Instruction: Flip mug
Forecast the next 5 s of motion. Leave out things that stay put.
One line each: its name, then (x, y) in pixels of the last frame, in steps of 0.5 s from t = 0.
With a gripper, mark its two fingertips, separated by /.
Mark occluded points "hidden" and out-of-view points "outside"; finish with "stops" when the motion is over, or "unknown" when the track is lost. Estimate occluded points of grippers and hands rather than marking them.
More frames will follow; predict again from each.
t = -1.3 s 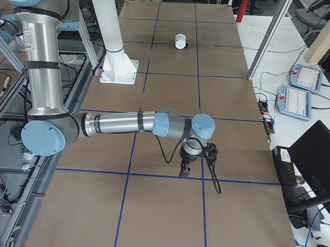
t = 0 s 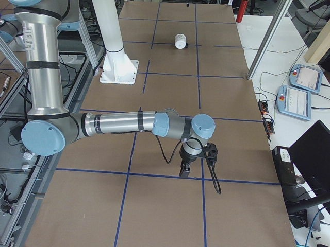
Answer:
white mug: (180, 41) (180, 41) (180, 41) (180, 41) (180, 41) (179, 42) (179, 42) (183, 43) (185, 49) (186, 55) (181, 65)
left gripper: (188, 6)/(187, 4) (184, 20)/(183, 17) (183, 26)/(182, 23) (183, 31)/(182, 29) (182, 35)/(181, 33) (181, 37)/(179, 36) (179, 39)/(178, 38) (183, 41)/(182, 39) (187, 48)/(185, 46) (189, 56)/(188, 54) (185, 68)/(183, 65)

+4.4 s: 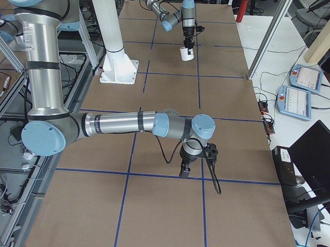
white mug: (187, 54) (182, 65) (179, 67) (177, 69) stops
left gripper: (189, 54)/(188, 52) (185, 67)/(184, 65) (184, 65)/(182, 61) (183, 61)/(180, 56) outside outside outside outside outside outside outside

